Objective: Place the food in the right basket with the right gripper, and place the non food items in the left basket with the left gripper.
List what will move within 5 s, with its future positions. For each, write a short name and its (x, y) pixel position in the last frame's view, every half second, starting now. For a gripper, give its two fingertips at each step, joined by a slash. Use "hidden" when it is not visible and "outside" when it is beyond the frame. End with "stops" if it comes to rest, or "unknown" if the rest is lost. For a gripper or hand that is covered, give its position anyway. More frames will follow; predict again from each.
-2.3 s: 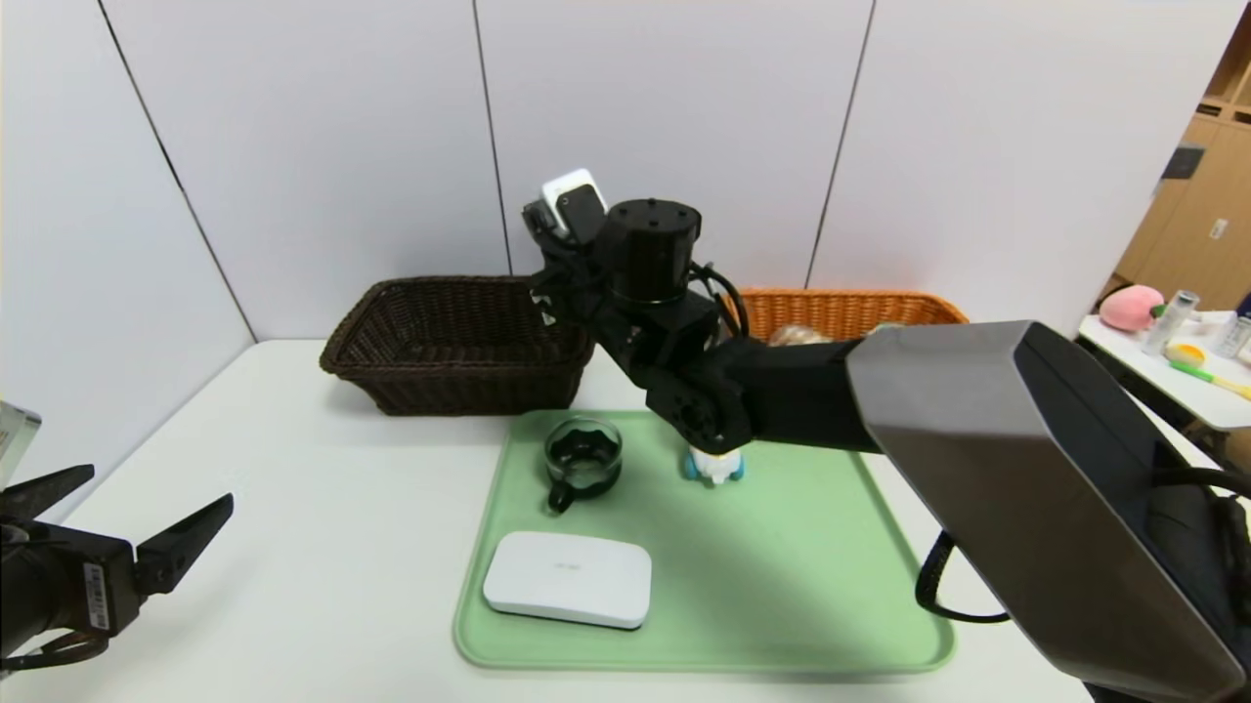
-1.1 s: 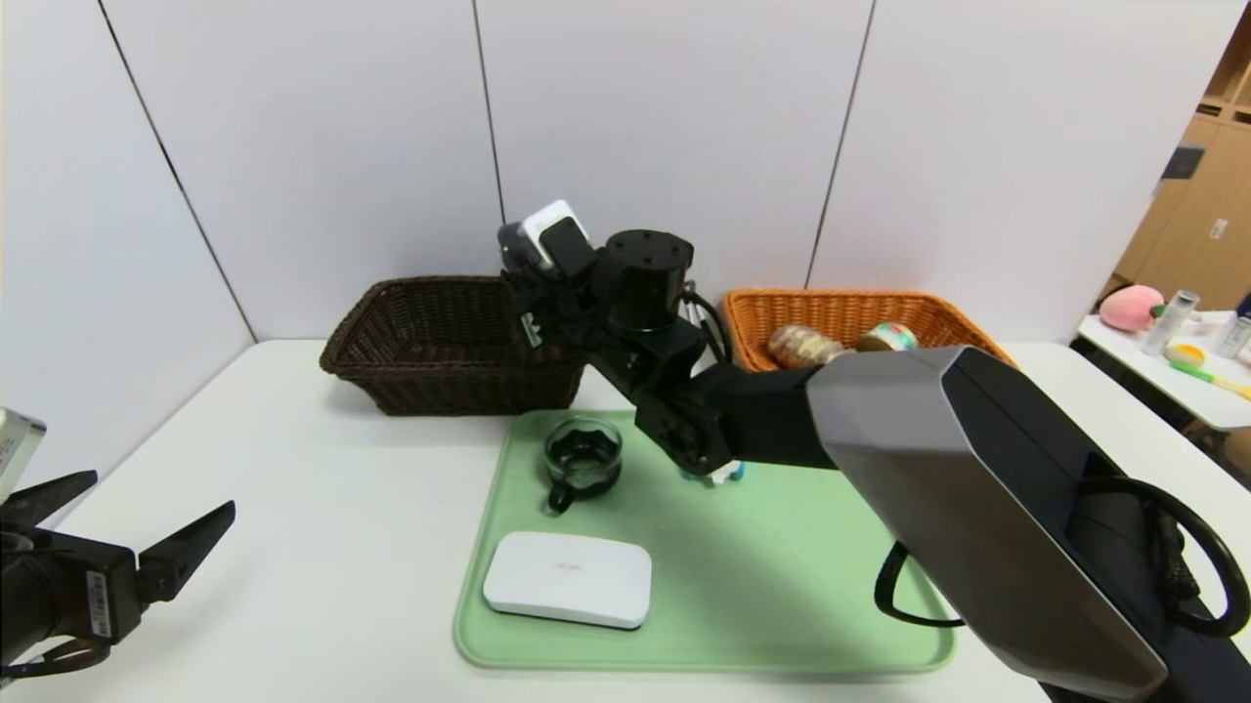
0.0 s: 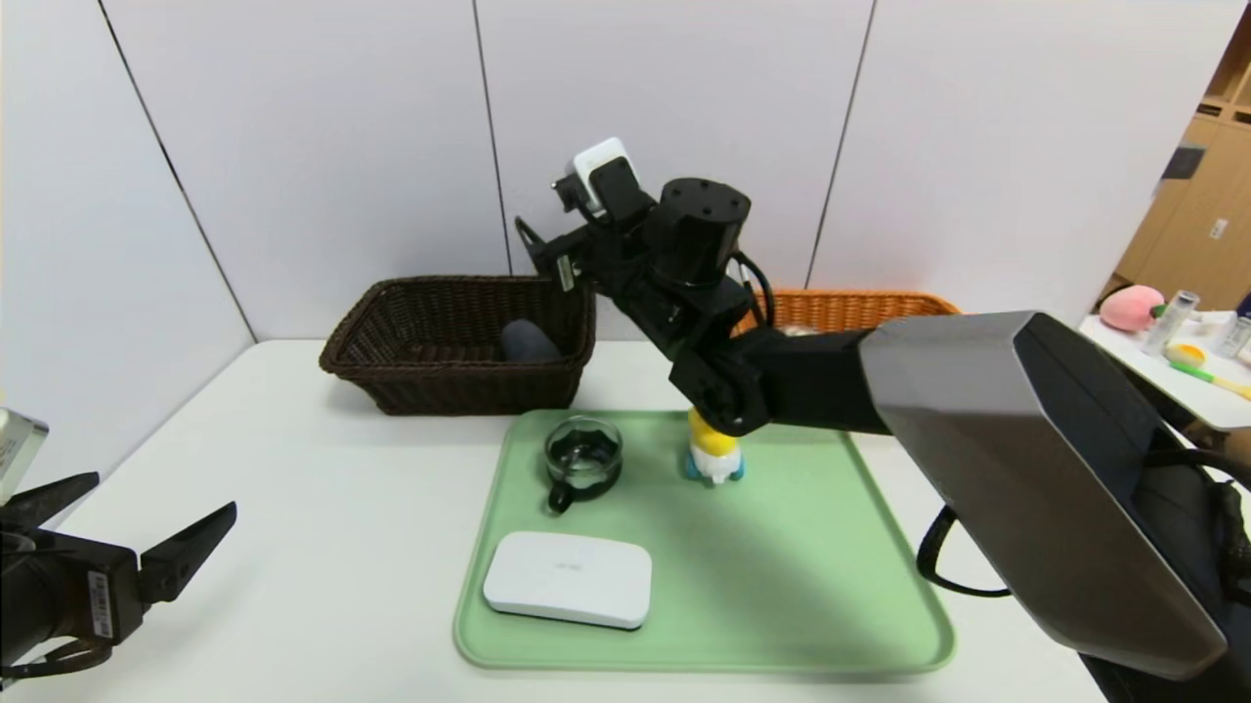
robot's left gripper: (76, 501)/(212, 523) (82, 501)/(216, 523) (98, 506)/(228, 530) (103, 513)/(231, 537) (104, 520)/(231, 544) (105, 525)/(232, 549) stops
robot's right gripper: (532, 215)/(608, 176) (616, 178)/(700, 138) (731, 291)/(821, 250) (771, 383)/(869, 344) (738, 414)/(841, 392) (710, 435)/(806, 415) (687, 427)/(776, 411) (697, 424)/(782, 412) (691, 429)/(773, 418) (704, 422)/(746, 417) (703, 423)/(743, 417)

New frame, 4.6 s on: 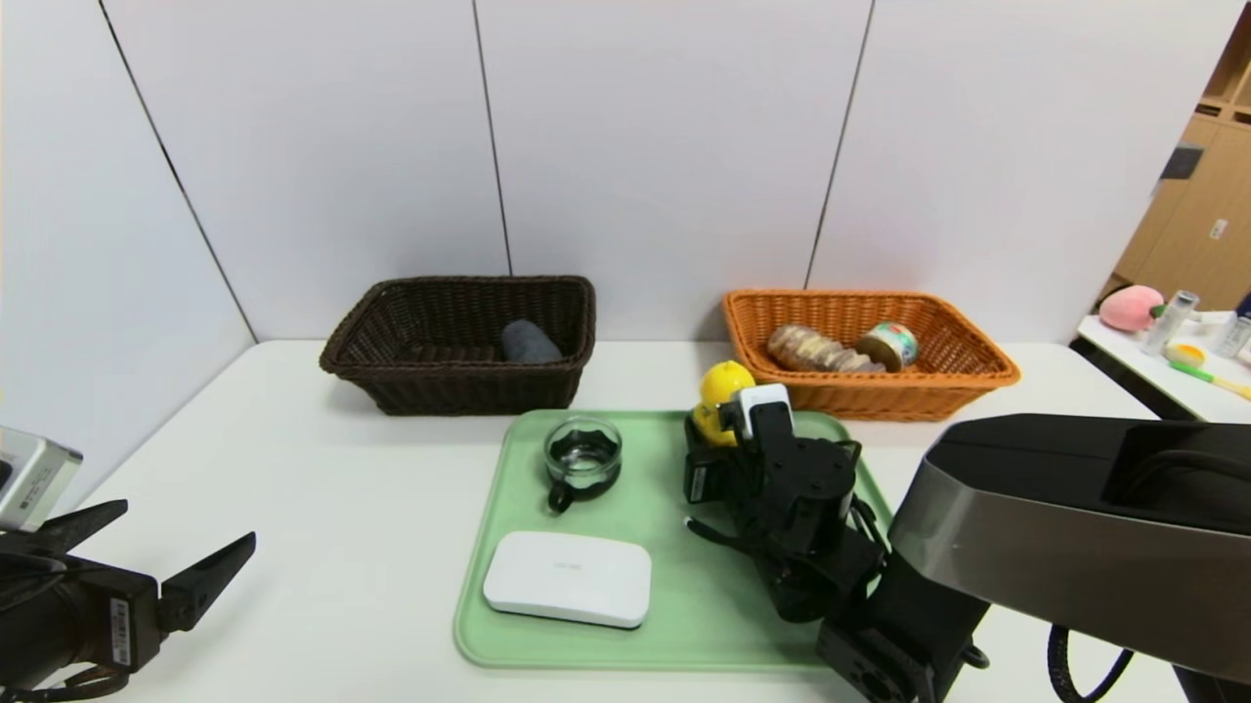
yellow toy duck: (723, 416) (720, 414) (719, 365) (681, 269) (613, 206) (539, 223) (515, 258) (520, 270) (524, 277) (526, 311) (531, 336)
robot's right gripper: (705, 422)/(745, 417) (702, 420)/(742, 415) (702, 369)/(739, 364) (675, 267)/(716, 259) (587, 226)/(628, 214) (505, 236)/(543, 225) (497, 277)/(531, 265) (510, 281)/(542, 268) (513, 283)/(545, 270) (501, 290)/(558, 266) (499, 279)/(572, 251)

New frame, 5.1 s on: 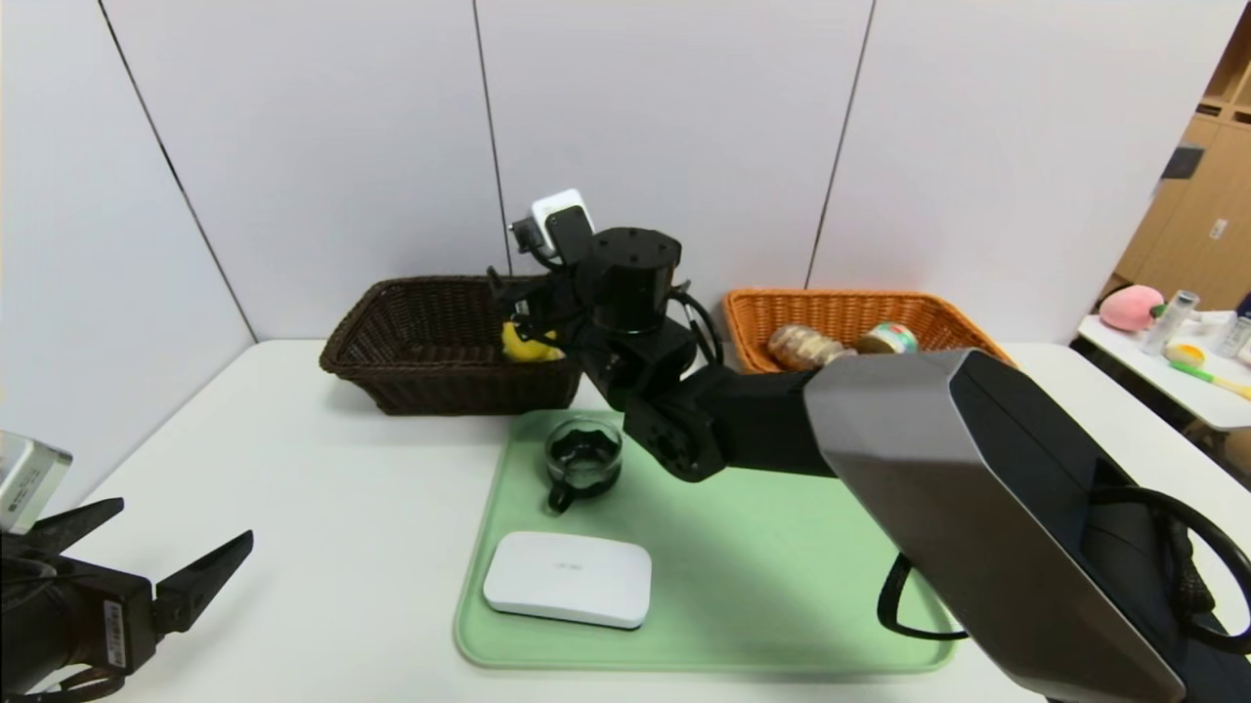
robot's left gripper: (102, 527)/(230, 552) (97, 518)/(226, 542) (94, 496)/(224, 515) (112, 473)/(238, 492) (223, 453)/(322, 509) (373, 432)/(403, 571) (469, 490)/(449, 649) (549, 496)/(530, 630) (556, 523)/(537, 651) (566, 523)/(551, 645) (565, 531)/(549, 653)
robot's right gripper: (503, 266)/(579, 238) (585, 181)/(670, 156) (818, 150)/(920, 120) (1100, 267)/(1244, 253) (1215, 458)/outside (1233, 512)/outside (1228, 532)/outside (1226, 525)/outside stops

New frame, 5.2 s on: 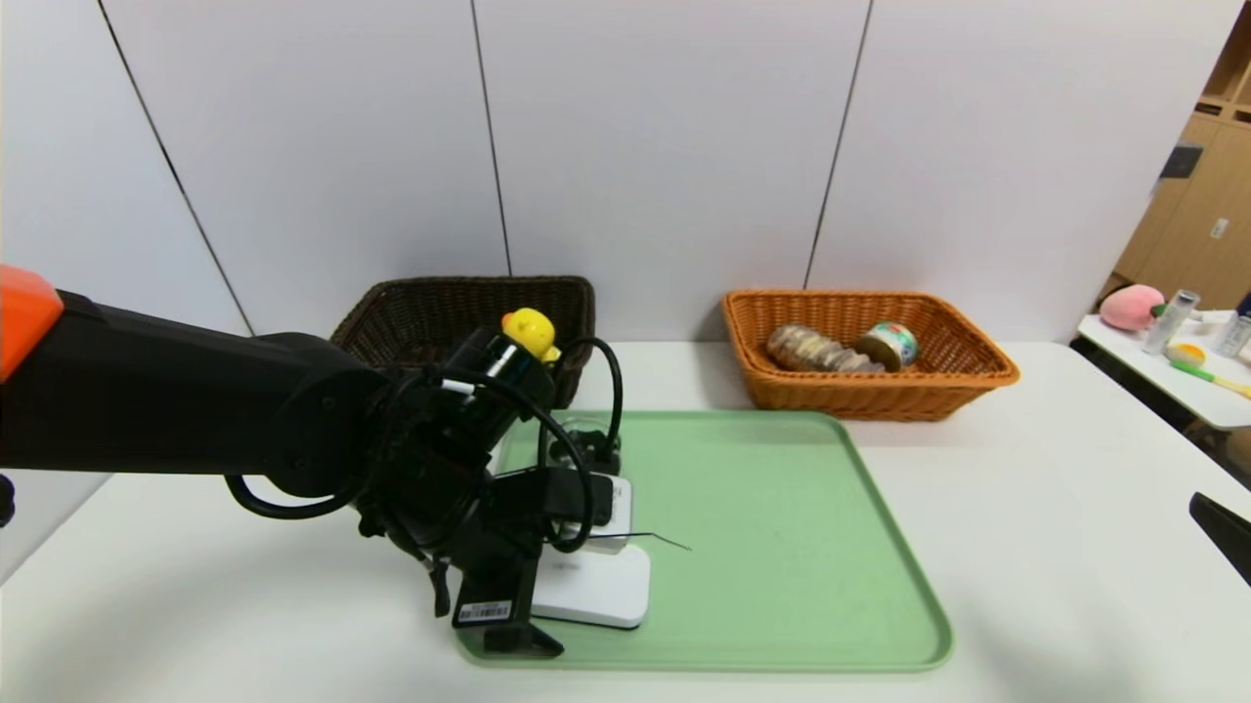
flat white box: (567, 580) (567, 585) (588, 554) (598, 478) (510, 230) (439, 238) (400, 250) (408, 271) (416, 291) (423, 302) (440, 330)
robot's left gripper: (564, 535)/(549, 651) (559, 560)/(549, 631) (573, 534)/(565, 603) (582, 466)/(590, 541) (487, 238)/(534, 254) (361, 218)/(409, 222) (383, 259)/(427, 267) (395, 286)/(437, 294) (397, 293)/(438, 300) (394, 289)/(437, 298) (379, 278)/(444, 291)
robot's right gripper: (1228, 515)/outside (1229, 514)/outside (1223, 522)/outside (1209, 549)/outside (1208, 554)/outside (1214, 554)/outside (1221, 587)/outside (1229, 583)/outside (1243, 555)/outside stops

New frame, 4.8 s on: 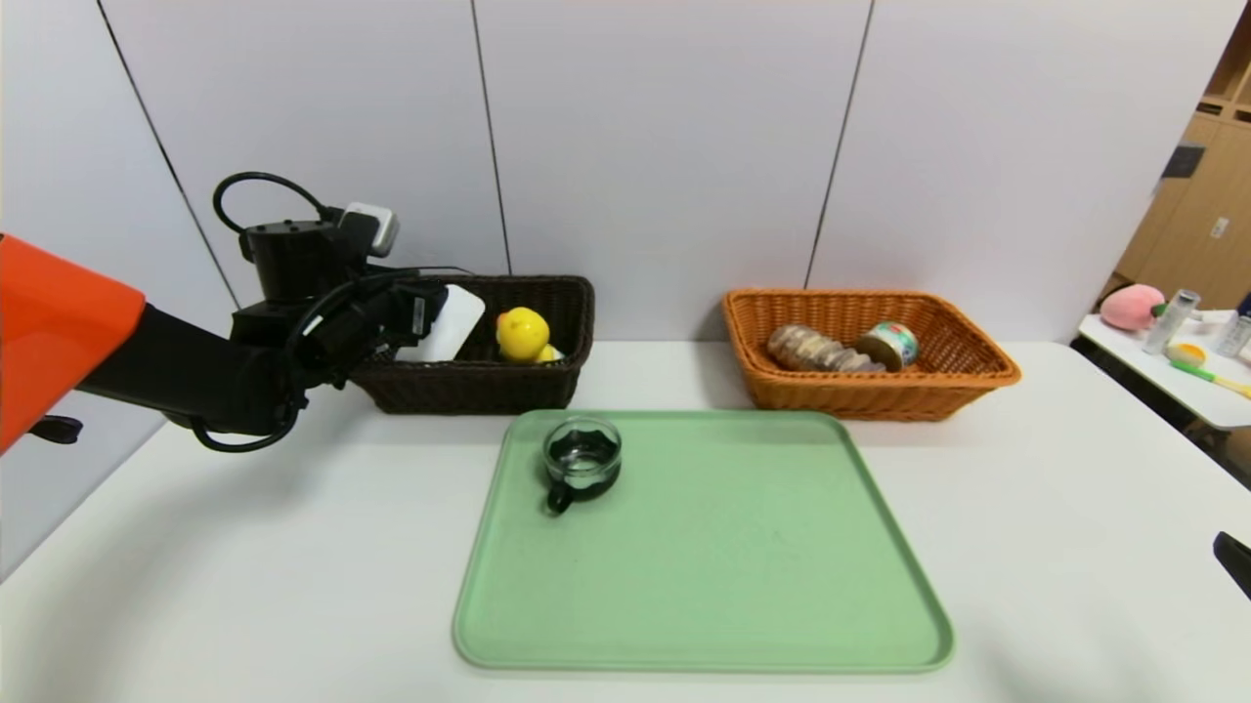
robot's left gripper: (383, 281)/(442, 293) (372, 256)/(444, 271) (370, 198)/(459, 207) (377, 300)/(474, 313) (421, 391)/(510, 411) (496, 444)/(577, 469) (522, 463)/(602, 491) (525, 452)/(605, 479) (528, 428)/(612, 451) (542, 446)/(630, 476) (554, 452)/(640, 482)
robot's right gripper: (1247, 555)/outside outside outside (1247, 565)/outside (1243, 570)/outside (1240, 571)/outside (1236, 571)/outside (1231, 578)/outside (1235, 587)/outside stops

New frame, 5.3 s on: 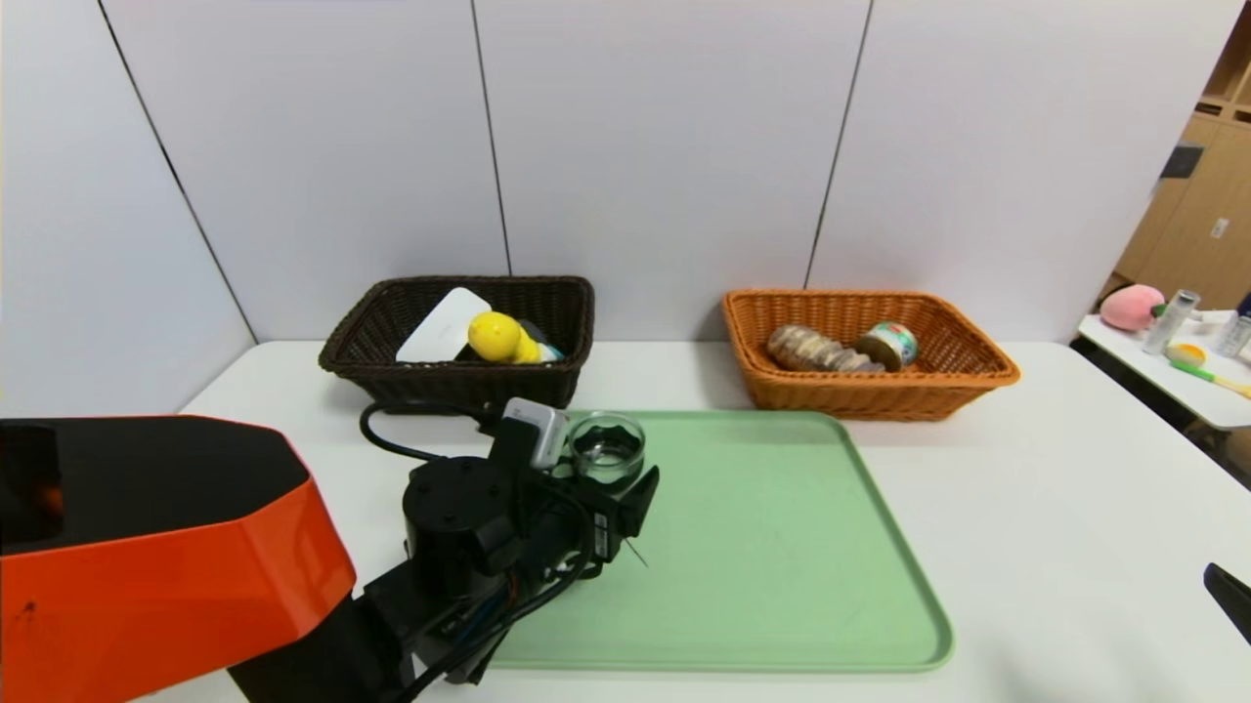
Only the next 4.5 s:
glass cup with black handle: (606, 453) (611, 448) (611, 447) (610, 447) (643, 426) (673, 480) (735, 437) (746, 447) stops
robot's left gripper: (568, 448)/(652, 476) (566, 452)/(646, 478) (562, 439)/(641, 461) (578, 442)/(658, 466) (594, 449)/(641, 464) (613, 455)/(615, 456) (610, 455)/(612, 456) (604, 454)/(605, 455) (588, 455)/(613, 464) (583, 459)/(649, 483)
robot's right gripper: (1236, 587)/outside (1232, 594)/outside (1227, 602)/outside (1227, 603)/outside (1226, 603)/outside (1226, 602)/outside (1224, 603)/outside (1224, 603)/outside (1227, 610)/outside (1235, 611)/outside

